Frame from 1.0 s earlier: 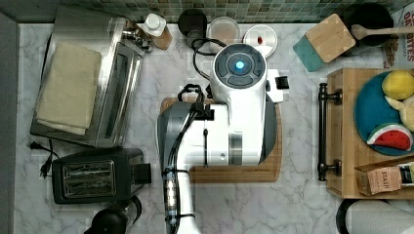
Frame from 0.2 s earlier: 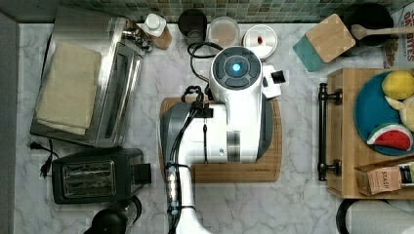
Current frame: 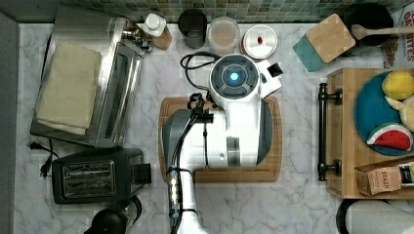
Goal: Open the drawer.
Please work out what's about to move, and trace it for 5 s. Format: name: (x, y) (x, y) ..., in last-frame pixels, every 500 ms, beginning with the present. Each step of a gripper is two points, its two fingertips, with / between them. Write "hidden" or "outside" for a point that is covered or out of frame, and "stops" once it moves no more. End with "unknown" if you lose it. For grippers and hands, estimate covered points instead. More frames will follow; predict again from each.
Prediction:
wooden drawer with black handle: (371, 132) (371, 132) (371, 132) (371, 132) (371, 132) (371, 132) (371, 132) (371, 132) (364, 132) (341, 132) (308, 132)
gripper: (254, 109)/(224, 101) (273, 116)/(241, 116) (313, 116)/(282, 114) (335, 123)/(305, 119) (334, 126)/(304, 127) (328, 125)/(300, 127) (328, 127)/(301, 128) (327, 130)/(300, 130) (324, 131)/(298, 130) (295, 130)/(269, 128) (257, 129)/(231, 129)

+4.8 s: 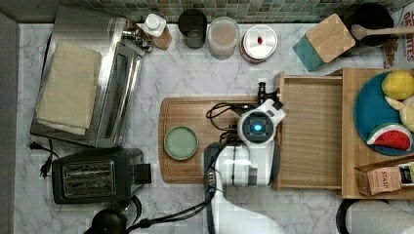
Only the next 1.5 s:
wooden drawer with black handle: (311, 132) (303, 132) stops
gripper: (267, 129)/(241, 129) (256, 130)/(230, 130) stops

